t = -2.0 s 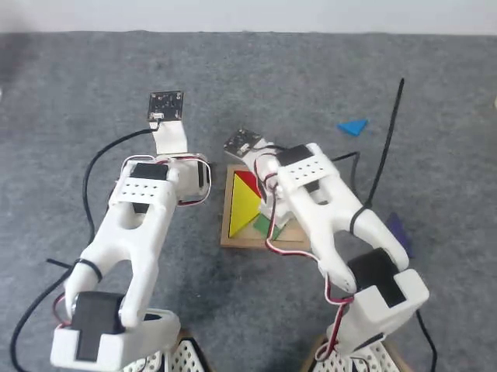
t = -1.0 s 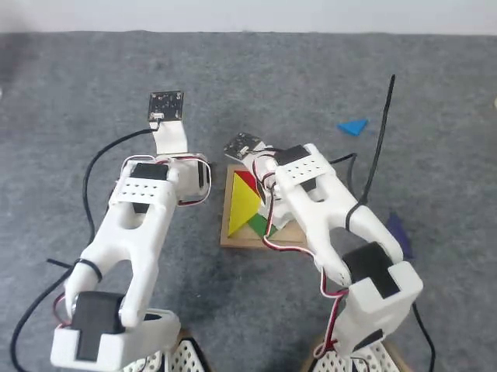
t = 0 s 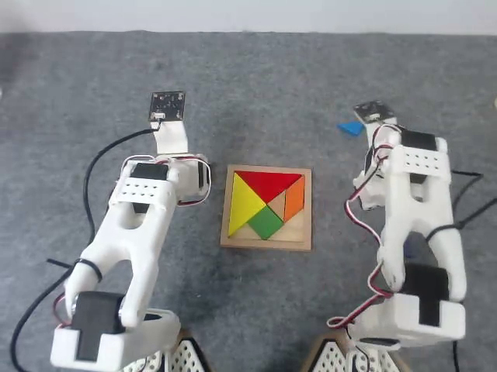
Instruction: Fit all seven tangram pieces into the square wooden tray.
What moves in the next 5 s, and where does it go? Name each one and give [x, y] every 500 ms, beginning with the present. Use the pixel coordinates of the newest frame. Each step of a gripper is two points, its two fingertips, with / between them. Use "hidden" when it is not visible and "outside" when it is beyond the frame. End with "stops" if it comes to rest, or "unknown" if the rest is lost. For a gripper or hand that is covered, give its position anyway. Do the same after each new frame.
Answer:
purple triangle piece: [397, 236] [397, 236] [394, 236] hidden [395, 235] [376, 220] [332, 207] [315, 258] stops
right gripper: [373, 202]/[387, 198] [379, 220]/[397, 217] [377, 234]/[401, 232] [377, 236]/[402, 233] [383, 233]/[403, 231] [365, 216]/[385, 213] [316, 199]/[334, 191] [287, 219]/[297, 205] [324, 240]/[338, 226] [340, 255]/[350, 239] [327, 260]/[328, 240]

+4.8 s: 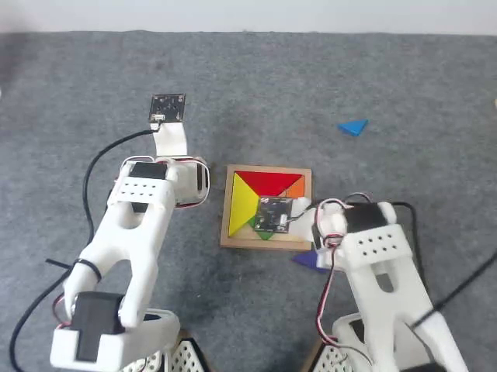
right gripper: [330, 257]/[333, 238] [322, 263]/[321, 244] [325, 270]/[322, 250] [326, 272]/[320, 253] [318, 270]/[312, 251] [337, 271]/[331, 252] [350, 274]/[344, 256] [360, 277]/[354, 260] [371, 279]/[366, 262] [383, 281]/[377, 265] [394, 284]/[389, 268]

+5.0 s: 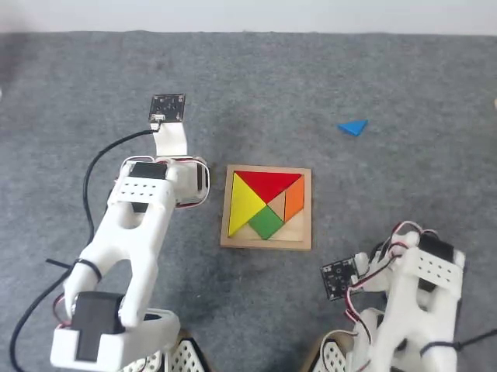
purple triangle piece: hidden hidden [393, 210] hidden [420, 212] [417, 209] hidden hidden hidden hidden hidden
right gripper: [394, 284]/[389, 268] [390, 263]/[392, 246] [402, 223]/[406, 205] [412, 225]/[423, 208] [415, 220]/[429, 203] [412, 219]/[427, 201] [406, 219]/[423, 201] [416, 226]/[434, 209] [423, 233]/[443, 218] [426, 237]/[448, 224] [427, 237]/[449, 226]

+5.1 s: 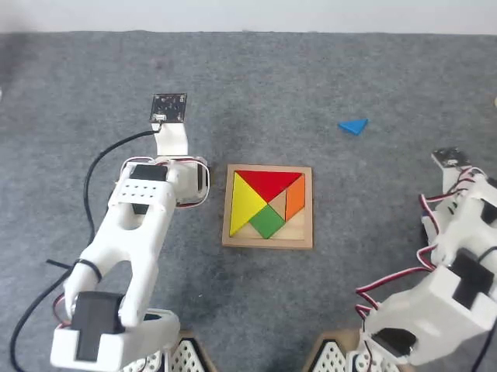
purple triangle piece: hidden hidden hidden hidden [301, 209] [295, 215] hidden [300, 217] [298, 217] [294, 221] [287, 227]
right gripper: [427, 236]/[449, 226] [414, 231]/[434, 223] [399, 218]/[419, 213] [348, 205]/[366, 198] [287, 214]/[304, 203] [278, 223]/[295, 211] [285, 218]/[303, 206] [321, 199]/[335, 192] [318, 210]/[329, 204] [312, 203]/[321, 198] [300, 206]/[309, 201]

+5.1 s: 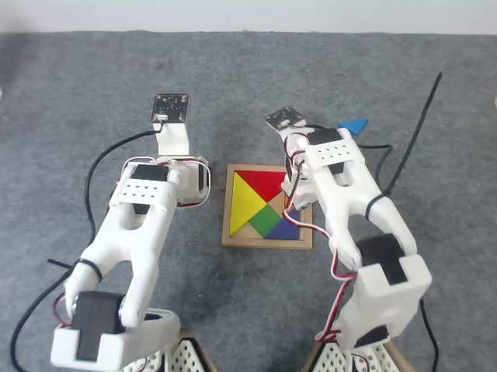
right gripper: [297, 207]/[307, 202] [288, 213]/[297, 208] [296, 209]/[305, 203] [303, 204]/[312, 199] [297, 217]/[307, 212] [294, 225]/[304, 219] [314, 189]/[326, 184] [333, 154]/[347, 149] [345, 131]/[363, 129] [347, 127]/[368, 130] [350, 129]/[372, 130]

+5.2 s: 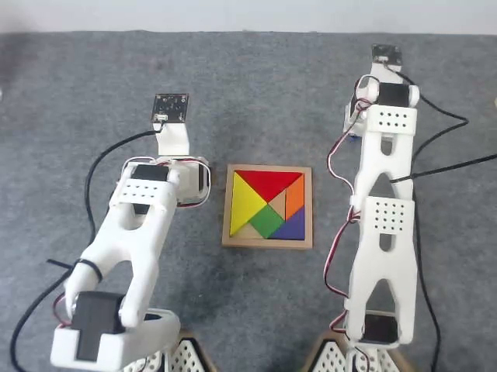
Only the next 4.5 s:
small blue triangle piece: [358, 132] [357, 134] [359, 135] [358, 140] [355, 147] [354, 152] [355, 155] stops
right gripper: [352, 129]/[374, 130] [346, 132]/[367, 133] [349, 133]/[369, 134] [347, 137]/[368, 139] [344, 144]/[365, 145] [342, 152]/[363, 151] [340, 161]/[363, 158] [340, 157]/[364, 158] [342, 155]/[365, 157] [344, 153]/[365, 157]

